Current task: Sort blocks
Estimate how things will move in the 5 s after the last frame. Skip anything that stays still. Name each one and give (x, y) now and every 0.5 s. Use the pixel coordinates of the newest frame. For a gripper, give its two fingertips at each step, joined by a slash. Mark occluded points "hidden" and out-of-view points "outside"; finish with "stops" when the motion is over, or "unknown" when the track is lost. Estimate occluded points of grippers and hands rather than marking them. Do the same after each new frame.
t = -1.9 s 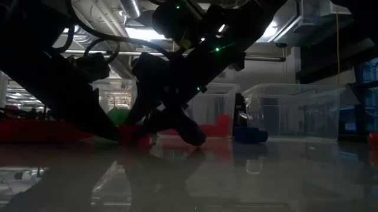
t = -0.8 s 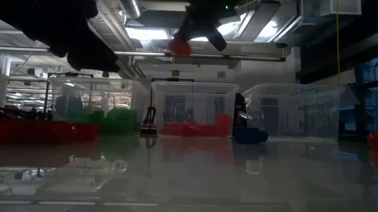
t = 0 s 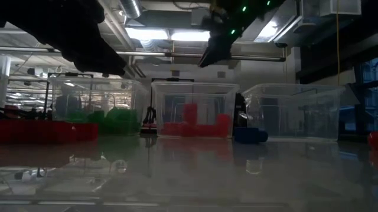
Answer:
red block: (190, 114) (190, 121) (190, 121) (190, 121) (190, 121) (190, 121) (190, 121) (190, 121) stops
red block: (83, 131) (83, 131) (83, 131) (83, 131) (94, 122) (146, 57) (168, 84) (175, 123) (172, 126) stops
robot's left gripper: (124, 73)/(125, 67) (119, 82)/(121, 77) (93, 105)/(90, 104) (83, 128)/(78, 129) (90, 130)/(88, 131) (150, 51)/(153, 48) (170, 70)/(174, 70) (166, 70)/(173, 70) (129, 48)/(124, 40) (78, 94)/(62, 92) (71, 122)/(54, 122)
robot's right gripper: (200, 64)/(201, 60) (239, 35)/(229, 33) (270, 34)/(253, 34) (264, 99)/(249, 85) (259, 108)/(247, 91) (253, 112)/(247, 94) (251, 118)/(245, 100) stops

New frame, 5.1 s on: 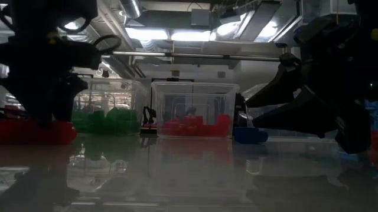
red block: (50, 132) (53, 132) (109, 84) (169, 48) (176, 64) (174, 103) (175, 121) stops
red block: (21, 130) (21, 130) (21, 130) (21, 130) (21, 130) (21, 130) (21, 130) (21, 130) (21, 130) (19, 130) (40, 113)
robot's left gripper: (67, 127)/(50, 128) (66, 144)/(55, 146) (121, 98)/(115, 94) (184, 41)/(188, 39) (176, 67)/(182, 67) (174, 67)/(182, 67) (139, 54)/(144, 48) (67, 74)/(75, 71) (30, 117)/(41, 117) (15, 140)/(26, 141) (21, 138)/(25, 138)

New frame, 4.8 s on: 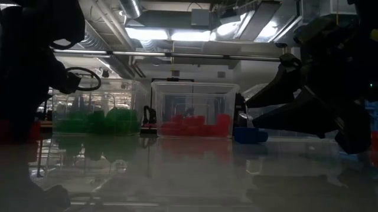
red block: (17, 131) (76, 87) (157, 58) (180, 88) (185, 115) stops
red block: hidden hidden hidden hidden hidden hidden hidden hidden hidden (369, 138) (325, 101)
robot's left gripper: (15, 142)/(20, 143) (84, 100)/(88, 96) (171, 53)/(176, 49) (174, 71)/(181, 70) (168, 42)/(174, 35) (147, 39)/(143, 24) (140, 44)/(135, 30) stops
robot's right gripper: (251, 119)/(246, 101) (250, 118)/(245, 101) (250, 118)/(245, 101) (250, 119)/(245, 101) (248, 115)/(244, 98) (271, 51)/(257, 45) (363, 35)/(332, 47) outside outside outside (342, 111)/(338, 112)

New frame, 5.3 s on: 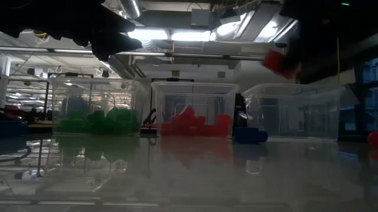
red block: (185, 115) (185, 115) (185, 115) (185, 118) (178, 121) stops
red block: (281, 65) (229, 45) (219, 55) (215, 123) (215, 127) stops
long red block: (376, 141) (376, 141) (376, 141) (376, 141) (376, 141) (376, 141) (376, 141) (374, 140) (335, 140) (307, 138) (303, 136)
robot's right gripper: (277, 67)/(275, 70) (222, 47)/(225, 47) (212, 58)/(217, 56) (214, 56)/(221, 54) (289, 41)/(278, 51) (355, 73)/(337, 81) outside/(375, 105) outside (352, 135)/(323, 130) (302, 96)/(285, 97) (305, 126)/(297, 120)

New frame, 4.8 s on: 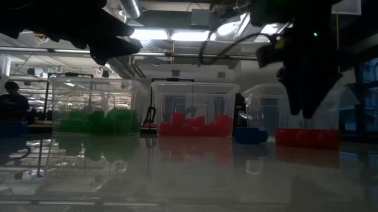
long red block: (307, 138) (298, 132) (297, 134) (294, 138) (292, 138) (292, 138) (264, 114) (236, 91) (209, 68) (204, 116) (204, 115)
robot's right gripper: (303, 114)/(292, 111) (294, 131)/(289, 126) (292, 131)/(286, 127) (294, 131)/(286, 129) (285, 131)/(277, 125) (288, 148)/(279, 139) (281, 128)/(271, 123) (224, 63)/(220, 60) (202, 70)/(204, 65) (213, 66)/(212, 63) (317, 44)/(283, 52)

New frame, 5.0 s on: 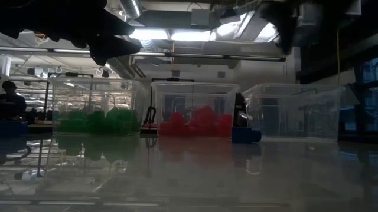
red block: hidden hidden hidden hidden hidden (295, 80) (236, 63) (209, 62) (195, 97) (187, 119) (187, 120)
robot's right gripper: (317, 44)/(283, 52) outside outside outside outside outside/(346, 116) (234, 66)/(224, 57) (202, 66)/(202, 55) (203, 73)/(201, 63) (203, 75)/(201, 63) (237, 45)/(222, 36)

